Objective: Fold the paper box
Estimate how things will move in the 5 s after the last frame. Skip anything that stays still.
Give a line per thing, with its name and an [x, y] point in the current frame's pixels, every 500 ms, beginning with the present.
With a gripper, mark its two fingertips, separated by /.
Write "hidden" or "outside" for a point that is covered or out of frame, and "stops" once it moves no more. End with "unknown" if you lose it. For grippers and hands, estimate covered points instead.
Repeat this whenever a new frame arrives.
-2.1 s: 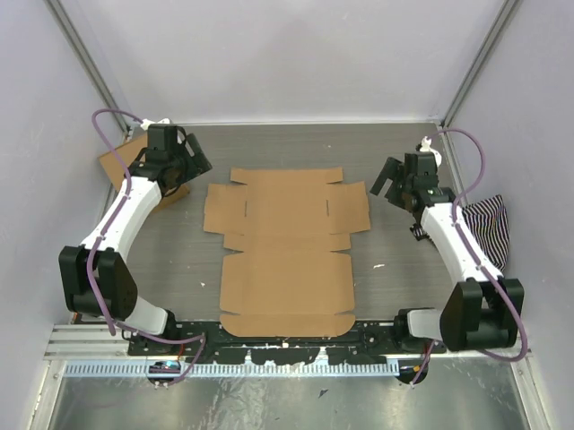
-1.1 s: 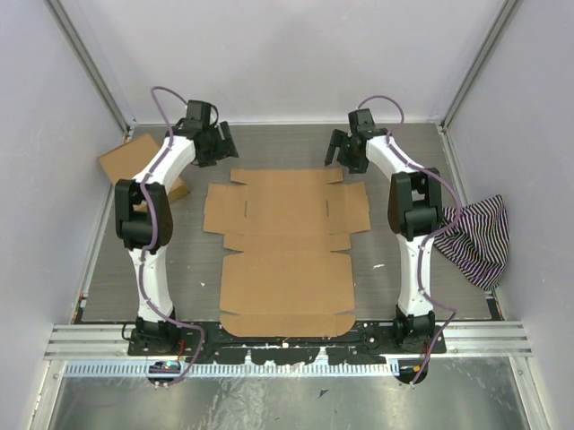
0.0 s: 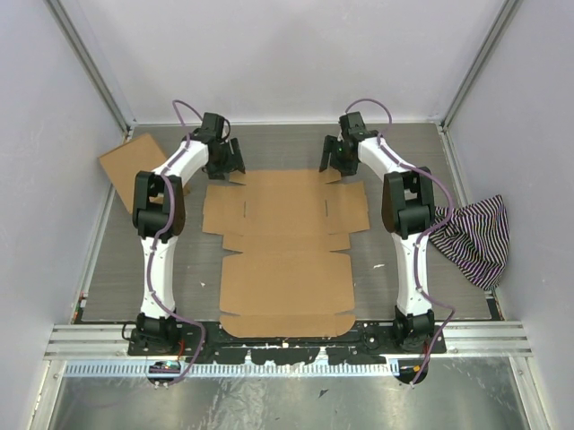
robot's left gripper: [225, 177]/[243, 171] [236, 175]/[254, 170] [244, 174]/[262, 170] [255, 169]/[273, 165] [259, 177]/[277, 172] [260, 175]/[278, 171] [253, 163]/[271, 158] [219, 189]/[241, 184] [222, 226]/[242, 219] [226, 233]/[246, 227] [238, 232]/[259, 227]
robot's right gripper: [320, 171]/[338, 175] [314, 174]/[332, 177] [309, 171]/[327, 174] [304, 174]/[322, 177] [303, 177]/[319, 179] [302, 177]/[318, 180] [307, 166]/[327, 170] [340, 175]/[368, 182] [340, 227]/[365, 234] [331, 226]/[354, 231] [319, 226]/[343, 230]

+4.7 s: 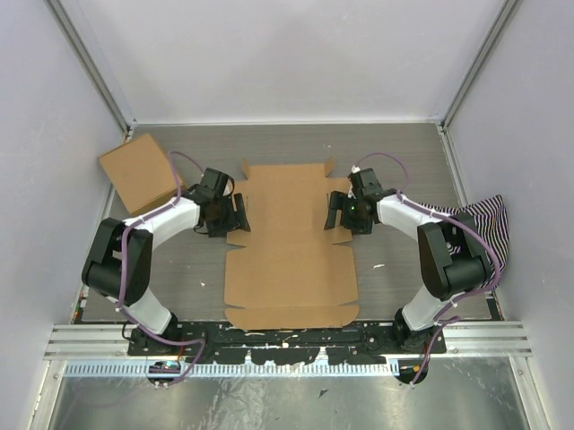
foldable cardboard box: [290, 245] [285, 245] [285, 243] [284, 241] [284, 241] [284, 241] [285, 242] [284, 230] [290, 231] [294, 233] [291, 228]
robot's left gripper: [229, 234]/[249, 229] [244, 230]/[265, 226] [249, 235]/[270, 231] [252, 233]/[272, 228] [247, 180]/[269, 177] [227, 166]/[245, 164] [240, 163]/[240, 163] [233, 150]/[233, 150] [244, 166]/[244, 166] [245, 165]/[245, 165] [244, 161]/[244, 161]
robot's right gripper: [326, 228]/[349, 232] [314, 223]/[338, 227] [299, 234]/[323, 235] [298, 231]/[321, 232] [314, 191]/[339, 194] [333, 188]/[358, 191] [331, 191]/[356, 194] [334, 173]/[360, 176] [344, 145]/[364, 147] [349, 157]/[365, 158] [354, 176]/[362, 176]

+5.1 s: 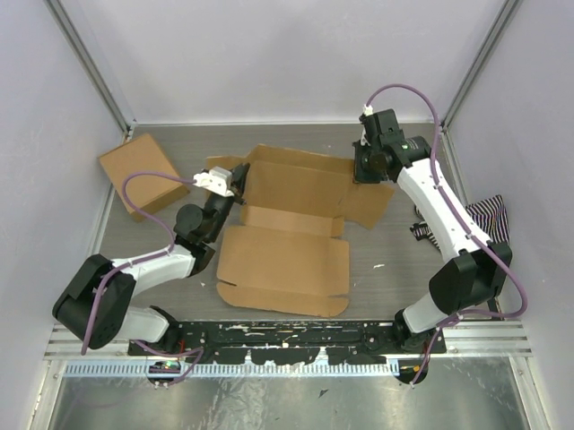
foldable cardboard box: [291, 227] [301, 225] [310, 224] [309, 228] [306, 231] [300, 235] [288, 245] [275, 239] stops
robot's left gripper: [245, 161]/[245, 161] [226, 156]/[250, 162] [238, 155]/[251, 159] [253, 171]/[263, 174] [259, 173]/[260, 173] [254, 176]/[254, 176] [240, 189]/[240, 189] [230, 181]/[230, 181] [231, 184]/[231, 184] stops
robot's right gripper: [357, 181]/[357, 181] [359, 171]/[360, 171] [362, 173]/[362, 173] [355, 176]/[355, 176] [353, 177]/[353, 177] [341, 185]/[361, 186] [396, 168]/[413, 174] [374, 199]/[388, 202] [349, 201]/[361, 201] [338, 206]/[353, 205] [331, 218]/[347, 215]

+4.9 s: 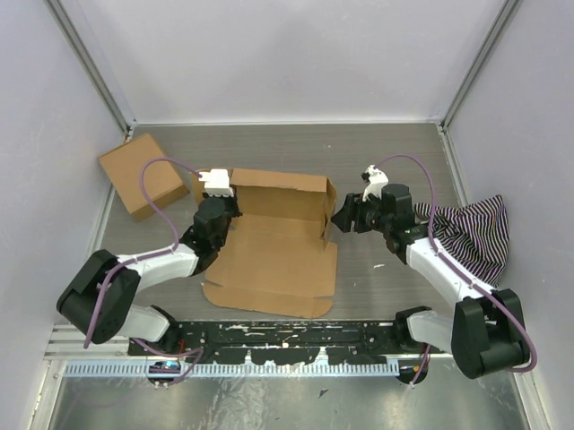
foldable cardboard box: [271, 237] [271, 237] [274, 237] [274, 237] [276, 231] [272, 209] [294, 219] [314, 229] [315, 230] stops
robot's left gripper: [233, 188]/[233, 188] [234, 187]/[234, 187] [235, 188]/[235, 188] [234, 188]/[234, 188] [232, 190]/[232, 190] [215, 193]/[233, 193] [195, 164]/[217, 161] [199, 173]/[218, 169] [221, 183]/[237, 181] [241, 187]/[253, 188] [261, 196]/[272, 199]
robot's right gripper: [332, 218]/[347, 215] [324, 214]/[339, 210] [311, 207]/[325, 202] [324, 202]/[325, 201] [326, 197]/[327, 197] [339, 196]/[340, 197] [375, 199]/[376, 199] [366, 196]/[368, 196] stops

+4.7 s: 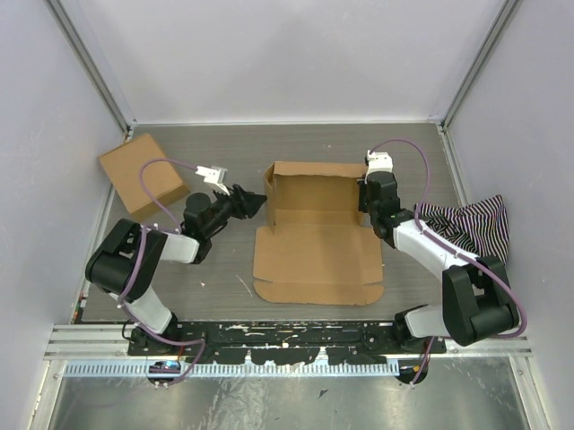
foldable cardboard box: [318, 233] [314, 235] [310, 238] [305, 240] [298, 242] [290, 244] [284, 244] [287, 239] [291, 239] [297, 239] [298, 239]
robot's left gripper: [254, 192]/[265, 194] [265, 194]/[277, 198] [268, 190]/[279, 193] [262, 188]/[262, 188] [255, 196]/[259, 196] [236, 200]/[255, 201] [216, 195]/[237, 195] [209, 202]/[230, 202] [212, 209]/[232, 210] stops
robot's right gripper: [364, 194]/[365, 194] [360, 195]/[361, 195] [358, 198]/[359, 198] [353, 203]/[354, 203] [346, 205]/[348, 205] [341, 206]/[343, 206] [334, 219]/[349, 222] [340, 202]/[354, 205] [342, 203]/[344, 203] [349, 203]/[350, 203] [345, 201]/[357, 200]

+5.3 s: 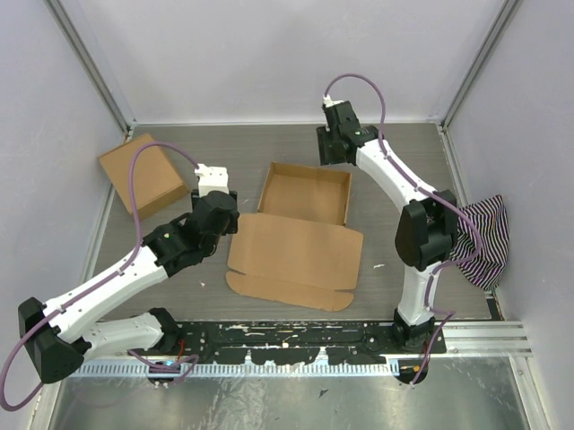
foldable cardboard box: [298, 239] [298, 239] [298, 239] [296, 189] [306, 183] [303, 183] [302, 188] [301, 193] stops
robot's left gripper: [214, 209]/[232, 210] [209, 212]/[227, 213] [210, 214]/[228, 214] [216, 216]/[234, 217] [225, 220]/[243, 220] [221, 209]/[240, 208] [213, 197]/[230, 194] [228, 166]/[243, 160] [243, 170]/[253, 163] [251, 162]/[256, 159] [257, 160]/[260, 159]
robot's right gripper: [324, 161]/[338, 159] [302, 168]/[317, 161] [304, 173]/[314, 168] [354, 203]/[361, 204] [297, 226]/[324, 223] [324, 213]/[342, 213] [334, 229]/[339, 229] [354, 184]/[382, 193] [349, 185]/[367, 195] [349, 179]/[355, 183] [340, 173]/[346, 175]

